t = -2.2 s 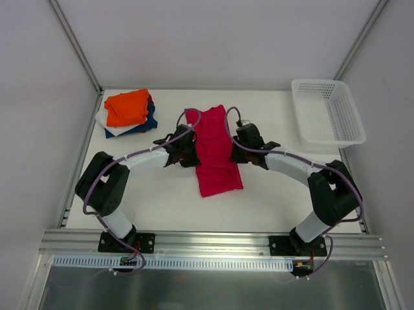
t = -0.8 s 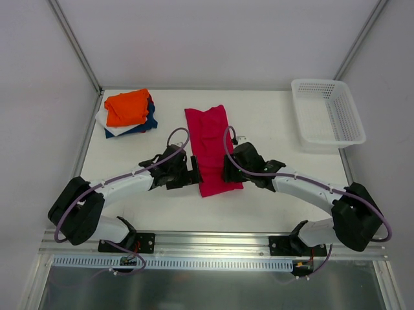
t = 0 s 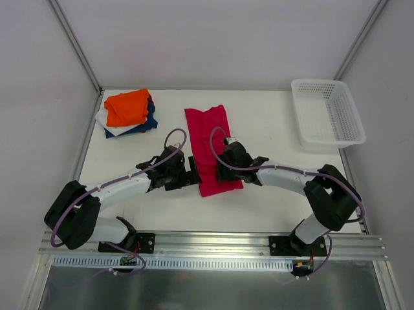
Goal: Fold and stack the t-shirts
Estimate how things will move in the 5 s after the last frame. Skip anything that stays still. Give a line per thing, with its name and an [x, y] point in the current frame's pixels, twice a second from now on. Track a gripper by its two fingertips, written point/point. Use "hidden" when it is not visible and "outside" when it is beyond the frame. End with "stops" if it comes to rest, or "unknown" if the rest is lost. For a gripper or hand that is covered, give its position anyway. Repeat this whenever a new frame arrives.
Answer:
robot's left gripper: [181, 186]/[201, 181] [181, 187]/[200, 182] [181, 187]/[200, 183] [181, 188]/[201, 183] [181, 189]/[201, 184] [189, 167]/[210, 163] [200, 166]/[220, 163] [207, 159]/[227, 157] [198, 140]/[217, 137] [183, 147]/[202, 143] [181, 171]/[200, 164]
robot's right gripper: [217, 177]/[227, 175] [210, 165]/[220, 164] [212, 157]/[222, 156] [212, 146]/[223, 145] [225, 131]/[235, 132] [233, 133]/[243, 134] [235, 134]/[246, 135] [237, 138]/[247, 138] [237, 141]/[247, 141] [236, 147]/[248, 148] [237, 166]/[248, 168]

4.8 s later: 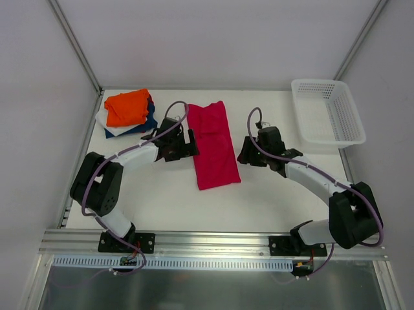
crimson t-shirt: [212, 145] [212, 145] [212, 145] [212, 145] [212, 145] [212, 145] [212, 145] [212, 145] [212, 147] [208, 153] [209, 160]
robot's left gripper: [180, 158]/[199, 153] [190, 175]/[208, 169] [198, 182]/[215, 176] [198, 190]/[212, 185] [205, 187]/[215, 183] [199, 191]/[211, 186] [194, 188]/[207, 182] [192, 177]/[203, 172] [203, 182]/[212, 179] [206, 190]/[206, 190] [203, 198]/[204, 198]
robot's right gripper: [238, 158]/[249, 160] [235, 170]/[246, 173] [232, 172]/[242, 176] [230, 170]/[238, 174] [231, 172]/[237, 175] [230, 172]/[236, 175] [230, 172]/[236, 175] [230, 172]/[236, 175] [230, 173]/[235, 175] [233, 176]/[233, 176] [232, 181]/[232, 181]

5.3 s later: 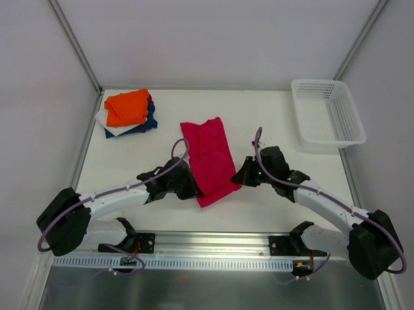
crimson t-shirt: [211, 162] [208, 156] [207, 150] [207, 146] [207, 143] stops
robot's left gripper: [201, 195]/[202, 195] [195, 183]/[196, 183] [191, 163]/[191, 163] [191, 146]/[192, 146] [190, 137]/[191, 137] [178, 139]/[195, 131] [170, 142]/[189, 134] [166, 158]/[184, 149] stops
robot's right gripper: [232, 179]/[232, 179] [229, 171]/[229, 171] [223, 154]/[223, 154] [221, 136]/[221, 136] [218, 128]/[218, 128] [216, 126]/[229, 129] [225, 126]/[239, 128] [214, 142]/[214, 142] [207, 137]/[207, 137] [208, 143]/[208, 143] [207, 138]/[207, 138]

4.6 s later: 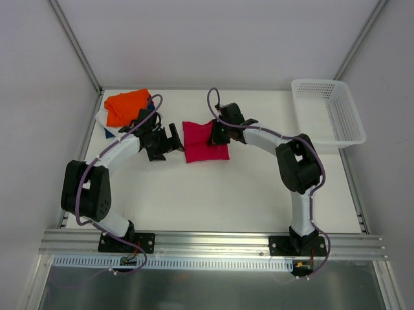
crimson t-shirt: [206, 142] [206, 141] [209, 134] [209, 134] [209, 134] [209, 134] [209, 134] [210, 135] [216, 137] [213, 129] [200, 113]
robot's left gripper: [166, 158]/[184, 150] [166, 158]/[184, 150] [166, 159]/[184, 151] [167, 162]/[185, 153] [171, 146]/[189, 139] [176, 134]/[191, 125] [185, 131]/[197, 123] [197, 136]/[206, 130] [204, 141]/[204, 141] [204, 131]/[205, 131] [199, 111]/[199, 110]
robot's right gripper: [208, 144]/[208, 144] [206, 133]/[206, 133] [221, 113]/[221, 113] [232, 106]/[233, 106] [234, 137]/[238, 138] [236, 140]/[240, 140] [236, 141]/[240, 140] [236, 142]/[240, 142] [236, 141]/[240, 141] [237, 144]/[241, 144] [238, 145]/[242, 145]

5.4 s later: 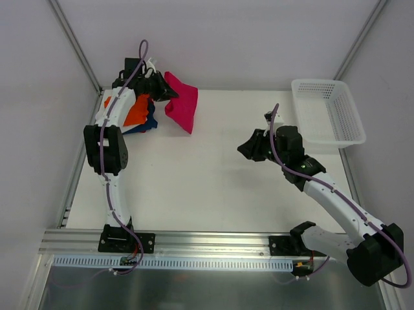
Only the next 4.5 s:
crimson t-shirt: [182, 103] [157, 87] [140, 88] [130, 94] [128, 99] stops
robot's left gripper: [178, 96]/[179, 95] [152, 81]/[153, 80] [133, 83]/[134, 82] [119, 90]/[119, 90] [114, 100]/[114, 100] [111, 105]/[111, 104] [102, 112]/[117, 100] [98, 111]/[114, 98] [92, 93]/[110, 79] [129, 104]/[150, 94]
robot's right gripper: [238, 148]/[242, 148] [238, 149]/[241, 149] [237, 149]/[240, 149] [236, 149]/[240, 149] [237, 152]/[240, 152] [238, 155]/[241, 155] [238, 157]/[241, 156] [238, 160]/[241, 160] [237, 159]/[243, 159] [236, 160]/[251, 159]

